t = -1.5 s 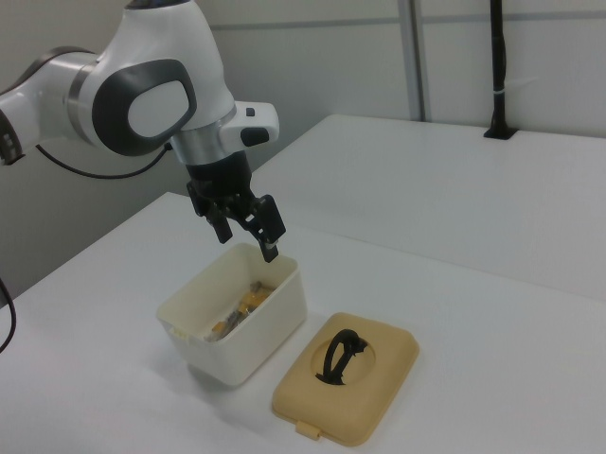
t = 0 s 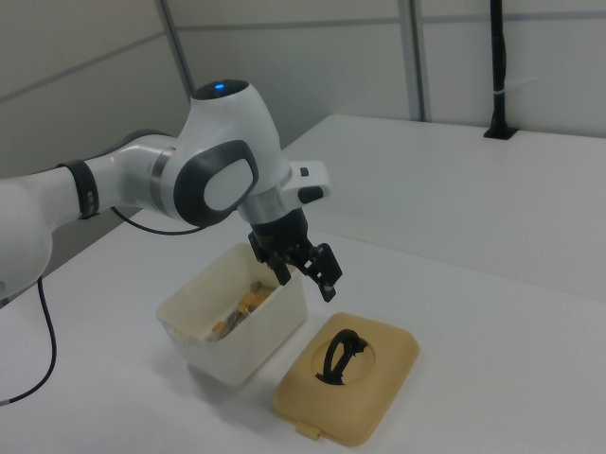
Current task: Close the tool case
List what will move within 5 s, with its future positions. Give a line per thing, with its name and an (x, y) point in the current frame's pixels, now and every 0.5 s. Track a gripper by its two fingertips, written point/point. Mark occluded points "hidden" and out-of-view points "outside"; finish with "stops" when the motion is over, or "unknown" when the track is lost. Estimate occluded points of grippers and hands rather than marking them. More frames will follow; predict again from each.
tan lid with black handle: (346, 377) (346, 377) (346, 377) (346, 377) (346, 377) (348, 378) (352, 378) (342, 367) (308, 335) (275, 303) (250, 283)
gripper: (330, 297)/(289, 283) (348, 314)/(307, 298) (359, 339)/(317, 326) (358, 348)/(316, 337) (351, 355)/(314, 345) (351, 353)/(328, 347) (351, 347)/(346, 346) (352, 334)/(346, 333) (333, 283)/(327, 281) (268, 260)/(263, 258) (246, 257)/(242, 255)

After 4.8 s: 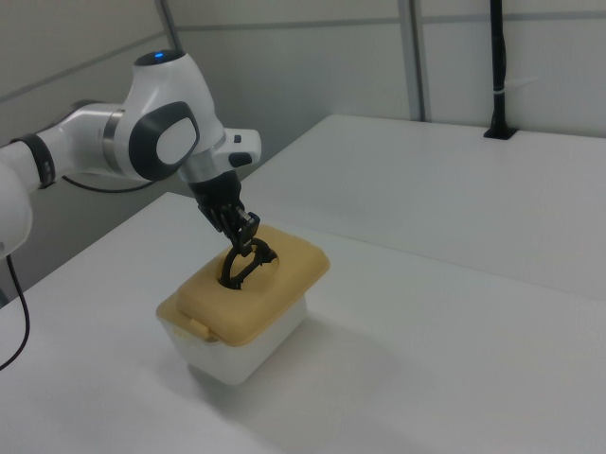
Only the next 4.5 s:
tan lid with black handle: (253, 283) (245, 284) (237, 285) (231, 289) stops
gripper: (248, 254)/(244, 252) (242, 257)/(238, 255) (234, 255)/(230, 254) (223, 259)/(218, 257) (231, 259)/(208, 249) (246, 232)/(213, 215) (263, 232)/(230, 211) (268, 242)/(236, 221) (274, 253)/(242, 230) unknown

